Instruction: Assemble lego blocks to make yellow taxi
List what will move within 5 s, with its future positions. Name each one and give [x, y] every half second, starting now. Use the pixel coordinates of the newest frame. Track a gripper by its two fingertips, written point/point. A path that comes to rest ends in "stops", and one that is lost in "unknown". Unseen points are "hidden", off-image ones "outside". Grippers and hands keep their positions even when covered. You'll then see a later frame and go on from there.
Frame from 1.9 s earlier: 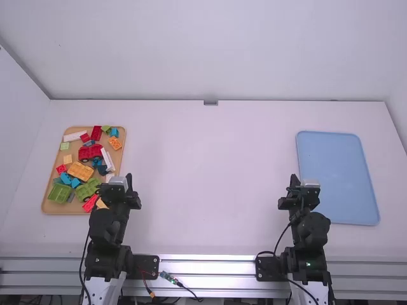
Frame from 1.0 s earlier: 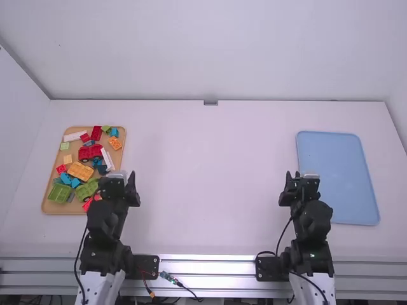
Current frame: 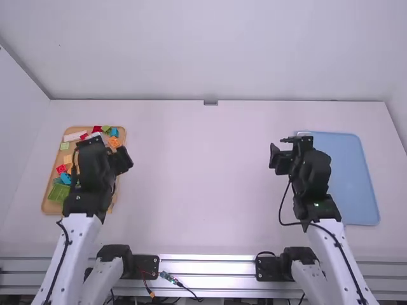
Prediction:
yellow wheeled car base: [81, 171] [81, 171] [81, 171] [81, 171] [82, 171] [84, 172] [86, 173] [86, 173] [86, 173] [86, 173] [93, 167]
robot's left gripper: [102, 158]/[125, 149] [76, 160]/[97, 141] [69, 169]/[86, 149] [76, 174]/[89, 158] [81, 180]/[93, 164] [82, 178]/[92, 164] [84, 186]/[96, 168] [85, 180]/[93, 168] [85, 183]/[95, 167] [86, 183]/[95, 170] [85, 178]/[93, 166]
robot's right gripper: [272, 145]/[296, 143] [266, 137]/[294, 134] stops

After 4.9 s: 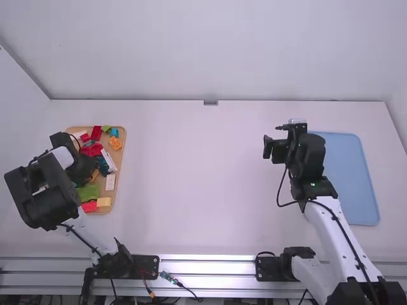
yellow wheeled car base: [86, 172] [119, 146] [165, 145] [204, 174] [204, 186] [205, 187] stops
robot's left gripper: [86, 180]/[95, 169] [90, 154]/[101, 144] [165, 146]/[177, 152] [197, 172]/[200, 186] [195, 184]/[197, 198] [202, 177]/[203, 200] [195, 162]/[199, 185] [125, 127]/[148, 139] [65, 145]/[91, 138] [52, 148]/[76, 139] [56, 156]/[74, 150]

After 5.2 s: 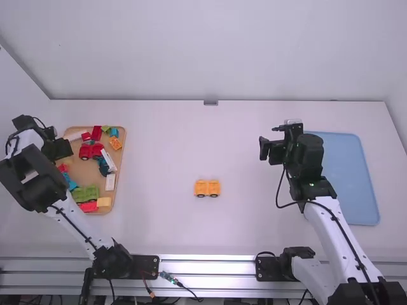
small yellow brick: [67, 159] [67, 159] [67, 159] hidden hidden hidden hidden [238, 177] [246, 183] hidden [238, 186]
robot's left gripper: [53, 159]/[70, 152] [60, 160]/[75, 155] [63, 162]/[75, 157] [67, 160]/[72, 158] [66, 152]/[71, 149] [127, 127]/[133, 127] [189, 146]/[193, 150] [236, 174]/[236, 180] [240, 184]/[241, 189] [241, 177]/[242, 199] [233, 151]/[236, 177]
robot's right gripper: [260, 138]/[288, 134] [260, 138]/[288, 135] [260, 139]/[288, 135] [260, 139]/[288, 135] [260, 138]/[288, 135] [261, 138]/[289, 136] [265, 137]/[292, 137] [276, 143]/[306, 146] [287, 149]/[319, 154] [282, 145]/[313, 150] [275, 148]/[306, 144]

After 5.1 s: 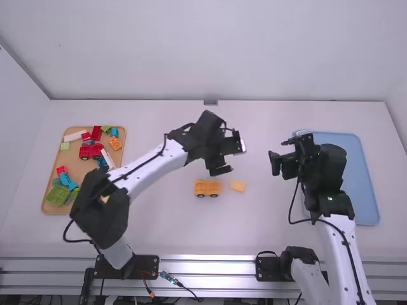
small yellow brick: [238, 186] [239, 186] [239, 186] [239, 186] [239, 186] [238, 186] [235, 184] [225, 183] [216, 185] [215, 187] [213, 188]
robot's left gripper: [227, 144]/[232, 170] [200, 152]/[206, 177] [199, 165]/[200, 191] [203, 171]/[203, 196] [203, 171]/[204, 195] [203, 173]/[203, 197] [202, 174]/[203, 198] [206, 177]/[207, 201] [206, 178]/[207, 201] [209, 184]/[209, 197] [209, 185]/[209, 198]
robot's right gripper: [270, 152]/[298, 144] [249, 165]/[267, 148] [234, 183]/[244, 161] [236, 193]/[246, 170] [236, 194]/[245, 174] [236, 189]/[239, 181] [235, 188]/[237, 183] [222, 185]/[223, 179] [214, 189]/[215, 182] stops

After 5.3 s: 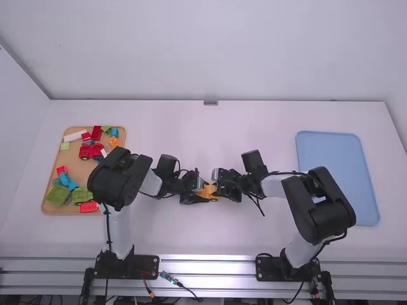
robot's left gripper: [209, 186]/[209, 199] [210, 186]/[209, 199] [210, 186]/[209, 199] [210, 185]/[209, 199] [209, 185]/[209, 198] [209, 184]/[209, 197] [209, 182]/[210, 195] [208, 176]/[210, 198] [187, 173]/[195, 194] [124, 167]/[148, 174] [88, 194]/[113, 184]
robot's right gripper: [213, 193]/[213, 186] [211, 195]/[212, 184] [211, 192]/[212, 179] [208, 188]/[208, 188] [211, 188]/[211, 188] [211, 188]/[211, 188] [216, 183]/[216, 179] [225, 178]/[239, 158] [225, 175]/[241, 155] [222, 163]/[240, 145] [221, 159]/[240, 141]

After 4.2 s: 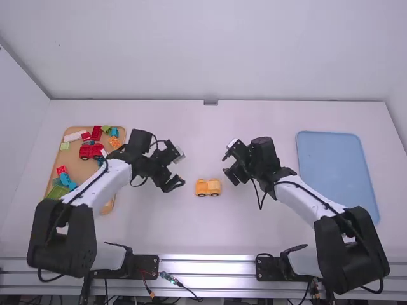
robot's left gripper: [171, 164]/[183, 183] [102, 176]/[128, 174] [87, 195]/[111, 182] [100, 205]/[110, 180] [100, 209]/[105, 183] [101, 213]/[102, 189] [102, 204]/[102, 197] [102, 212]/[103, 187] stops
robot's right gripper: [224, 170]/[241, 151] [222, 163]/[240, 145] stops

